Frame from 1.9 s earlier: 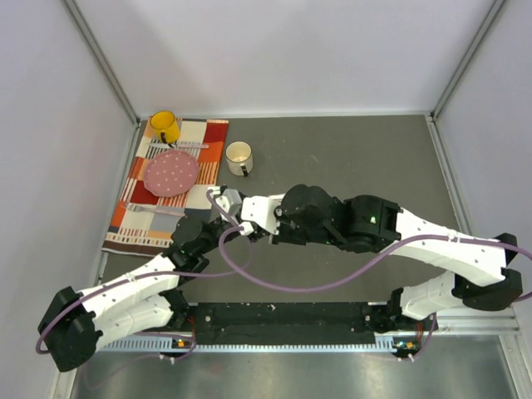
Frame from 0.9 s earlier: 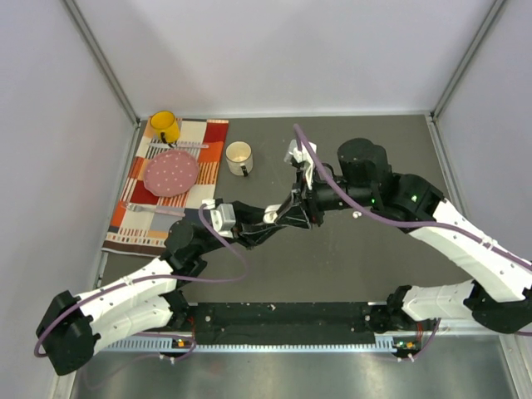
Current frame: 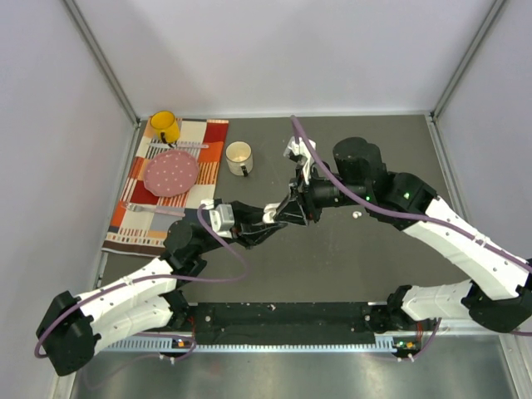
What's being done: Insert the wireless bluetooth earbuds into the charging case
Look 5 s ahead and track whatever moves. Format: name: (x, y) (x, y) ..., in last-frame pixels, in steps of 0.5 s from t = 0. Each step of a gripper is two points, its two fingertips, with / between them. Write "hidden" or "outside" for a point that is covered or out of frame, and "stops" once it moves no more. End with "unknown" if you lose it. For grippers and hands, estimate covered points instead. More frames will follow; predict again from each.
white oval charging case: (274, 213) (275, 212) (276, 211) (276, 210) (276, 207) (276, 205) (275, 203) (275, 202) (276, 206) (277, 211) (278, 212)
robot's left gripper: (284, 213)/(287, 222) (285, 213)/(287, 222) (285, 213)/(287, 221) (284, 211)/(287, 219) (284, 207)/(287, 215) (284, 206)/(287, 214) (284, 203)/(287, 211) (283, 201)/(286, 209) (284, 205)/(287, 213) (288, 213)/(290, 222) (286, 211)/(288, 220)
robot's right gripper: (274, 216)/(277, 210) (274, 214)/(277, 209) (274, 214)/(277, 209) (274, 211)/(276, 208) (274, 209)/(277, 205) (273, 206)/(275, 204) (274, 203)/(275, 202) (273, 202)/(275, 200) (274, 206)/(277, 202) (275, 214)/(277, 210) (285, 215)/(292, 201)

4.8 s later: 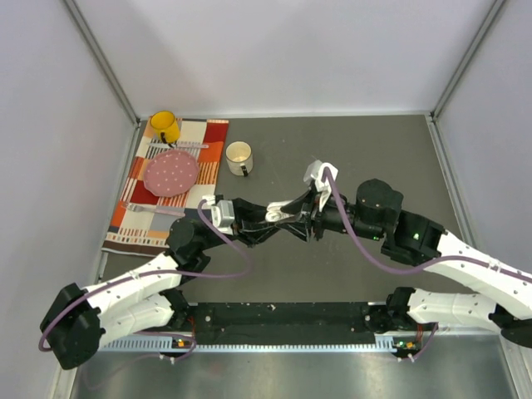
white oval charging case: (278, 212) (277, 211) (268, 211) (266, 211) (263, 211) (264, 211) (265, 211) (267, 211) stops
white earbud: hidden (357, 214) (357, 214) (357, 214) (357, 214) (356, 215) (356, 220) (355, 230) (354, 240) (353, 247) (353, 247)
robot's left gripper: (288, 213)/(290, 222) (283, 210)/(286, 219) (275, 209)/(278, 219) (273, 209)/(276, 218) (270, 209)/(273, 218) (270, 209)/(273, 218) (271, 210)/(275, 218) (272, 210)/(276, 219) stops
robot's right gripper: (276, 220)/(281, 209) (327, 171)/(349, 161) (351, 198)/(367, 209) (354, 203)/(363, 208) (357, 206)/(366, 210) (357, 208)/(361, 211) (357, 214)/(360, 216) (356, 228)/(359, 231) (355, 235)/(358, 238) (359, 233)/(364, 239) (360, 242)/(363, 247)

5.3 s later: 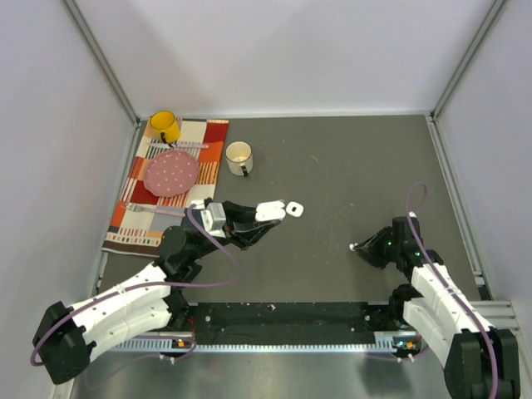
white earbud: (353, 247) (353, 245) (353, 244) (355, 242) (356, 239) (354, 235) (333, 191) (311, 185) (296, 200) (287, 209) (283, 212)
robot's right gripper: (356, 248)/(359, 253) (353, 245)/(356, 249) (354, 242)/(356, 244) (357, 240)/(359, 242) (358, 238)/(360, 240) (357, 236)/(357, 236) (338, 190)/(338, 190) (315, 183)/(315, 183) (301, 201)/(301, 201) (290, 209)/(290, 209) (288, 211)/(288, 211)

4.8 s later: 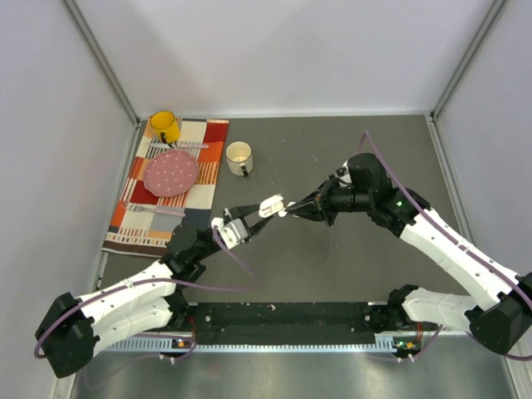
white earbud: (283, 212) (283, 210) (281, 210) (278, 212) (276, 213) (276, 215) (275, 217) (272, 211) (268, 204) (270, 205) (276, 211)
robot's left gripper: (274, 203)/(278, 211) (274, 205)/(278, 213) (275, 206)/(279, 214) (276, 208)/(280, 216) (274, 208)/(278, 216) (274, 210)/(278, 218) (275, 211)/(279, 219) (274, 210)/(278, 218) (268, 201)/(273, 209) (262, 201)/(267, 208) (276, 209)/(279, 217)
robot's right gripper: (287, 211)/(287, 211) (288, 207)/(288, 207) (286, 209)/(286, 209) (283, 211)/(283, 211) (282, 213)/(282, 213) (281, 213)/(281, 213) (280, 214)/(280, 215) (281, 210)/(282, 214) (294, 201)/(296, 209) (331, 174)/(340, 190) (335, 174)/(348, 165)

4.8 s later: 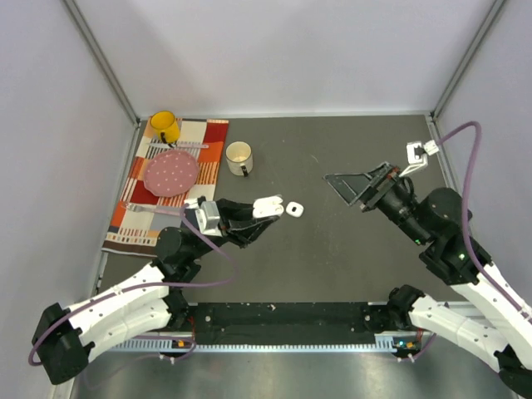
white oval charging case: (268, 207) (273, 211) (281, 215) (283, 215) (281, 209) (280, 203) (293, 230) (301, 227) (293, 232) (291, 233) (281, 231)
white earbud: (274, 209) (279, 214) (287, 219) (290, 219) hidden hidden hidden hidden hidden hidden hidden
robot's left gripper: (274, 206)/(278, 215) (280, 212)/(282, 220) (288, 216)/(290, 225) (291, 216)/(292, 224) (287, 205)/(290, 212) (284, 199)/(288, 203) (294, 236)/(298, 235) (303, 230)/(306, 228) (294, 236)/(298, 234) (289, 234)/(296, 231) (276, 232)/(285, 230)
robot's right gripper: (326, 174)/(340, 175) (319, 165)/(342, 155) (308, 172)/(336, 165) (289, 187)/(312, 180) (291, 197)/(314, 186) (309, 190)/(336, 187) (320, 193)/(347, 197) (324, 197)/(350, 201) (324, 197)/(350, 201) (331, 196)/(357, 200) (329, 196)/(355, 201)

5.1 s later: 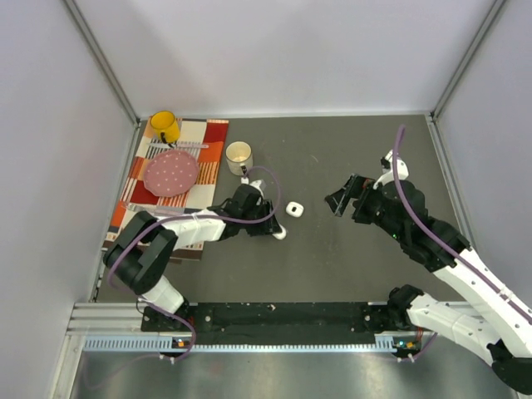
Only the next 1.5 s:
white oval charging case: (278, 231) (266, 230) stops
robot's left gripper: (270, 231)/(280, 230) (253, 228)/(264, 227) (237, 207)/(252, 209) (228, 193)/(255, 198)
robot's right gripper: (327, 197)/(354, 202) (325, 198)/(351, 203) (327, 198)/(355, 201) (369, 193)/(397, 204)

